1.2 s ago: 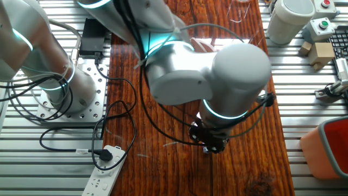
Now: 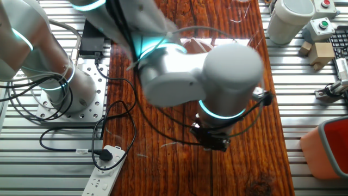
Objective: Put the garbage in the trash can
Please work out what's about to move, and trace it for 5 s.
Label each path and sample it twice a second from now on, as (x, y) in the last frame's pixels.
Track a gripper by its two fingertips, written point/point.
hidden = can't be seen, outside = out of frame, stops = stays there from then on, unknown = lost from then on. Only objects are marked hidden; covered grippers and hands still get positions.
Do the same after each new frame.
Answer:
small crumpled paper scrap: (207, 148) (216, 133) (225, 107) (228, 80) (223, 67) (218, 57) (213, 53) (212, 56) hidden hidden hidden
gripper: (205, 147)/(206, 148) (214, 137)/(215, 137) (223, 107)/(223, 107) (227, 79)/(227, 79) (222, 63)/(222, 63) (215, 52)/(216, 52) (211, 51)/(212, 51) (206, 55)/(206, 55) (205, 55)/(205, 56) (203, 51)/(208, 56) (205, 47)/(213, 56)

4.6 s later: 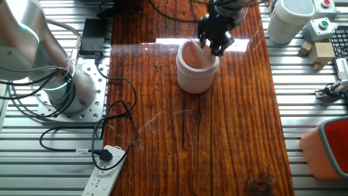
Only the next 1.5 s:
gripper: (204, 49)/(209, 55) (204, 47)/(212, 55) (204, 59)/(204, 59) (203, 58)/(203, 58)

